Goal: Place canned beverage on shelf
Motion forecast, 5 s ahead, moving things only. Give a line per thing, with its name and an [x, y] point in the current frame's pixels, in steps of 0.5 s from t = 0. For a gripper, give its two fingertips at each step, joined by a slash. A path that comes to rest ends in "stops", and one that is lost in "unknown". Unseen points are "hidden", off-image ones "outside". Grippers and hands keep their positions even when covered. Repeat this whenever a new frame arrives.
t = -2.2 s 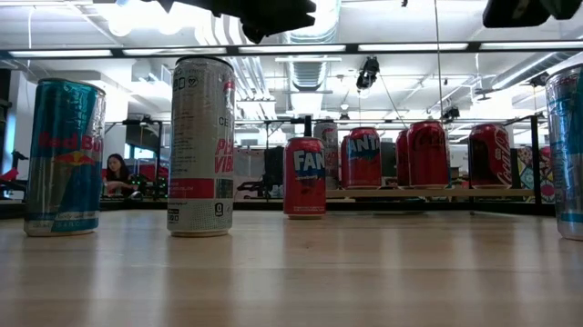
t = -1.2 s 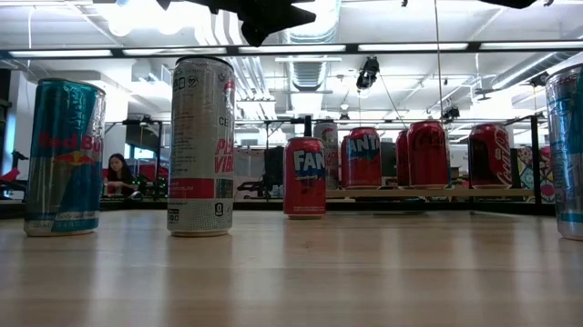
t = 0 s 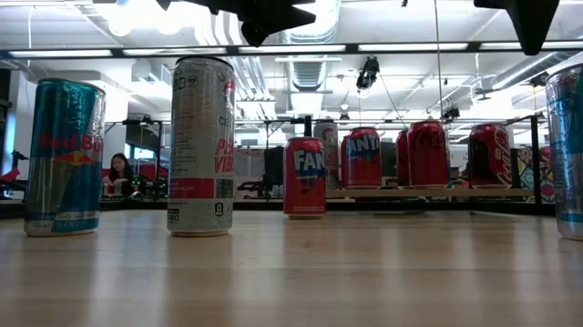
blue and silver Red Bull can: [581, 152] [581, 152] [581, 152] [581, 152] [581, 152] [581, 152] [581, 150] [578, 138] [503, 111] [433, 90] [404, 91]
robot's right gripper: outside/[539, 50] outside/[546, 56] outside/[563, 75] outside/[563, 90] outside/[566, 113] outside/[568, 118] outside outside/[570, 107] [510, 54]/[483, 78] [443, 55]/[428, 74] [413, 66]/[402, 75]

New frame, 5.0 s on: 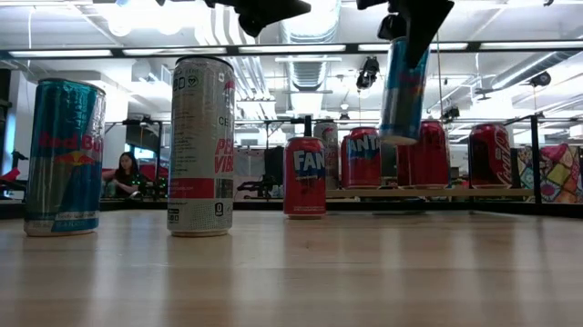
blue and silver Red Bull can: [404, 91] [395, 64] [426, 67] [453, 80] [476, 104] [487, 121] [479, 130] [471, 138] [464, 143] stops
robot's right gripper: [413, 66]/[402, 75] [404, 45]/[396, 52] [433, 48]/[427, 55] [459, 58]/[452, 65] [491, 83]/[481, 90] [491, 101]/[483, 106] [477, 107]/[470, 111] [471, 122]/[465, 125] [463, 125]/[458, 126] [459, 126]/[456, 127] [458, 126]/[456, 127]

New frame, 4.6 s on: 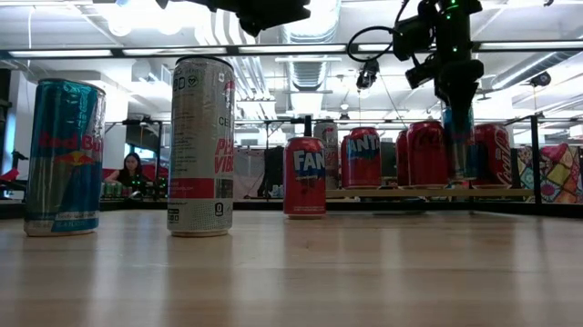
robot's right gripper: [459, 126]/[456, 127] [459, 126]/[457, 128] [456, 127]/[456, 128] [455, 127]/[455, 128] [455, 127]/[455, 128] [455, 127]/[455, 128] [455, 127]/[455, 128] [460, 131]/[460, 132] [458, 130]/[458, 129] [453, 124]/[453, 124] [448, 113]/[450, 113]

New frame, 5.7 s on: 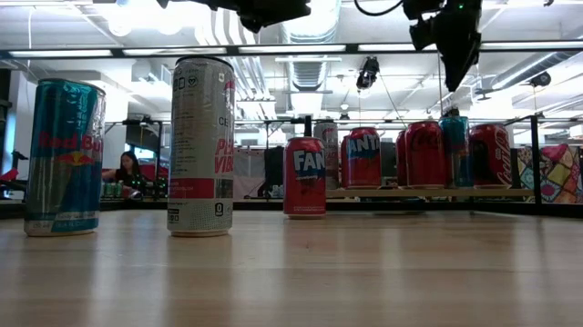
robot's left gripper: [307, 10]/[307, 1] [305, 14]/[305, 8] [301, 10]/[301, 7] [300, 22]/[298, 22] [299, 23]/[298, 24] [299, 22]/[298, 24] [299, 23]/[298, 23] [300, 22]/[298, 23] [295, 32]/[296, 34] [293, 32]/[294, 35] [292, 37]/[293, 40]
robot's right gripper: [450, 88]/[452, 91] [461, 103]/[461, 103] [463, 103]/[463, 103] [452, 107]/[452, 107] [452, 117]/[452, 117] [451, 123]/[451, 123] [450, 120]/[450, 120] [439, 110]/[439, 110] [447, 99]/[447, 99] [448, 120]/[448, 120] [442, 118]/[442, 118]

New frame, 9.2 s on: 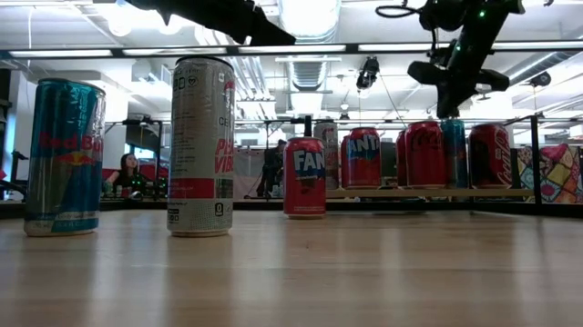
robot's left gripper: [291, 39]/[292, 41] [291, 39]/[292, 40] [291, 37]/[293, 38] [291, 37]/[293, 38] [291, 38]/[293, 39] [289, 32]/[290, 34] [284, 23]/[286, 24] stops
robot's right gripper: [440, 117]/[440, 117] [448, 111]/[448, 111] [462, 118]/[462, 118] [461, 123]/[461, 123] [456, 122]/[456, 122] [443, 102]/[443, 102] [456, 113]/[456, 113] [455, 123]/[455, 123] [456, 122]/[456, 122] [454, 121]/[454, 121] [451, 117]/[451, 117]

